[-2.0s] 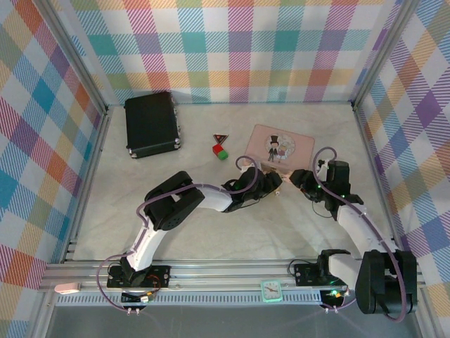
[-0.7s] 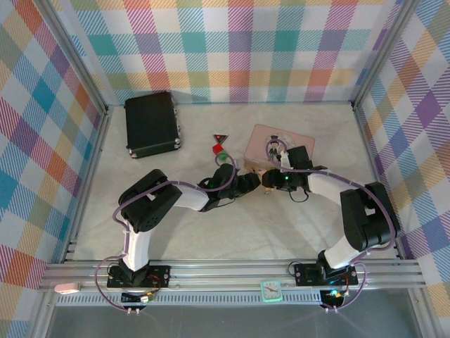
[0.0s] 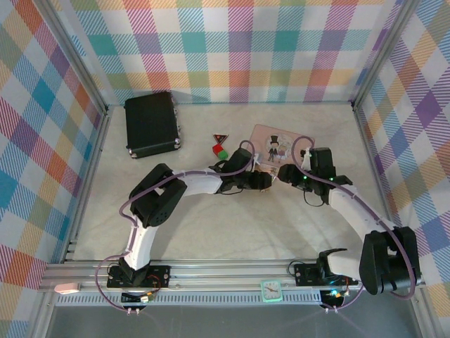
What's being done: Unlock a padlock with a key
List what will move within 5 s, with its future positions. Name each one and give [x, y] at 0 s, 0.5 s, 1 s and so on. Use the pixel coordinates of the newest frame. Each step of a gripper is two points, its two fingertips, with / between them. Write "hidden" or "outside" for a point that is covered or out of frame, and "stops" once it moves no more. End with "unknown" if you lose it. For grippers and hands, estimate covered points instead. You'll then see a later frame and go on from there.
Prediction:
pink tin suitcase: [278, 151] [279, 151] [279, 151] [278, 144] [276, 135] [276, 135] [276, 134] [274, 132] [277, 131] [280, 133] [272, 142]
brass padlock: [267, 184] [271, 183] [274, 182] [278, 176] [281, 168] [281, 167] [281, 166] [280, 165] [281, 162] [280, 160] [273, 166]
small key: hidden hidden [276, 189] [280, 183] [285, 176] [285, 175] [285, 173] [284, 172] [286, 168] [286, 166] [279, 172]
robot's left gripper: [264, 179]/[273, 180] [268, 182]/[276, 185] [278, 180]/[279, 180] [284, 167]/[284, 166] [285, 164]/[285, 163] [285, 163]/[285, 163] [285, 163]/[285, 162] [282, 161]/[283, 160] [282, 155]/[282, 154] [285, 154]/[285, 153] [277, 161]/[277, 161]
robot's right gripper: [282, 172]/[293, 176] [284, 176]/[295, 181] [286, 181]/[296, 186] [287, 187]/[291, 193] [292, 174]/[294, 179] [287, 171]/[288, 175] [285, 170]/[285, 172] [284, 169]/[284, 170] [287, 163]/[287, 163] [290, 163]/[290, 163] [281, 170]/[281, 170]

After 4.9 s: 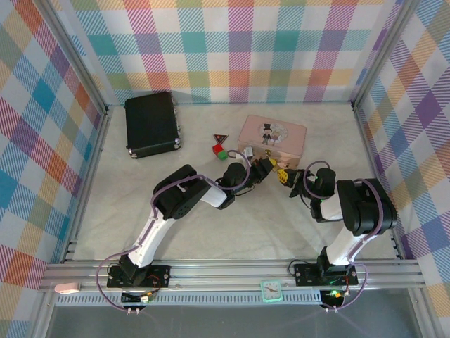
pink tin suitcase: [272, 142] [272, 142] [275, 146] [277, 150] [277, 150] [277, 150] [277, 150] [277, 150] [276, 149] [276, 149] [273, 147]
brass padlock: [273, 165] [273, 167] [274, 175] [274, 182] [270, 182] [267, 183] [266, 183] [265, 182] [263, 179] [263, 174] [258, 171]
small key: [279, 171] [278, 173] [278, 183] [278, 193] hidden hidden hidden hidden hidden [265, 183] [262, 180]
robot's left gripper: [277, 161]/[277, 160] [278, 165]/[278, 164] [280, 175]/[281, 174] [277, 181]/[283, 179] [250, 175]/[259, 171] [223, 162]/[232, 157] [223, 165]/[232, 159] [227, 164]/[234, 159] [239, 171]/[245, 166] [254, 171]/[260, 167] [253, 170]/[259, 166]
robot's right gripper: [281, 169]/[281, 169] [280, 172]/[280, 174] [289, 169]/[296, 178] [294, 175]/[305, 181] [279, 180]/[293, 183] [266, 189]/[280, 186] [267, 192]/[279, 188] [269, 188]/[275, 186] [270, 184]/[271, 183] [270, 180]/[270, 180] [265, 176]/[265, 176]

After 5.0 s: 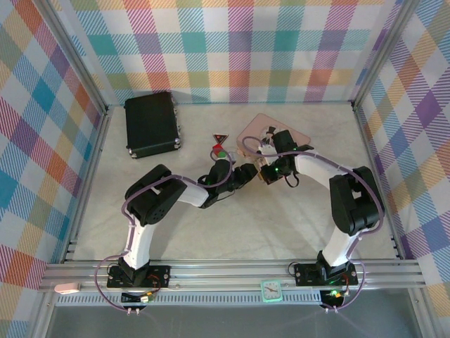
brass padlock: [258, 171] [258, 172] [259, 173] [258, 173] [257, 173] [256, 169] [251, 170] [245, 171] [240, 173] [231, 191] [228, 198]
small key: [262, 180] [262, 180] [262, 182] [262, 182] [262, 181] [260, 176] [255, 177] [250, 179] [245, 181] [232, 200] [225, 207]
robot's left gripper: [252, 171]/[259, 167] [259, 162]/[261, 161] [260, 161]/[260, 161] [259, 162]/[259, 161] [256, 161]/[256, 161] [251, 158]/[251, 158] [247, 159]/[247, 159] [243, 154]/[243, 154] [239, 161]/[239, 161] [231, 186]/[231, 186] [222, 188]/[235, 187]
robot's right gripper: [265, 175]/[265, 175] [264, 176]/[264, 176] [269, 166]/[285, 165] [291, 156]/[309, 167] [289, 157]/[299, 170] [293, 161]/[302, 174] [293, 161]/[303, 173] [301, 162]/[311, 175] [307, 161]/[327, 171] [310, 162]/[332, 170] [310, 162]/[332, 170]

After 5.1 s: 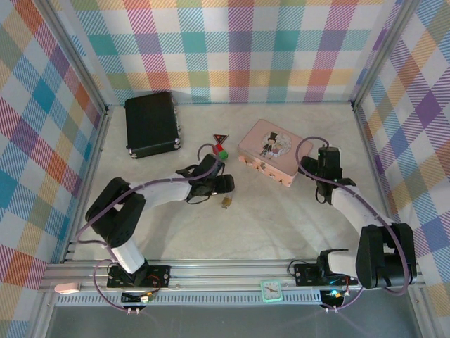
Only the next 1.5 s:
robot's left gripper: [213, 182]/[230, 181] [155, 156]/[175, 153] [126, 171]/[146, 166] [134, 170]/[153, 166]
robot's right gripper: [309, 162]/[331, 169] [305, 158]/[327, 160] [303, 155]/[327, 157] [301, 156]/[325, 157]

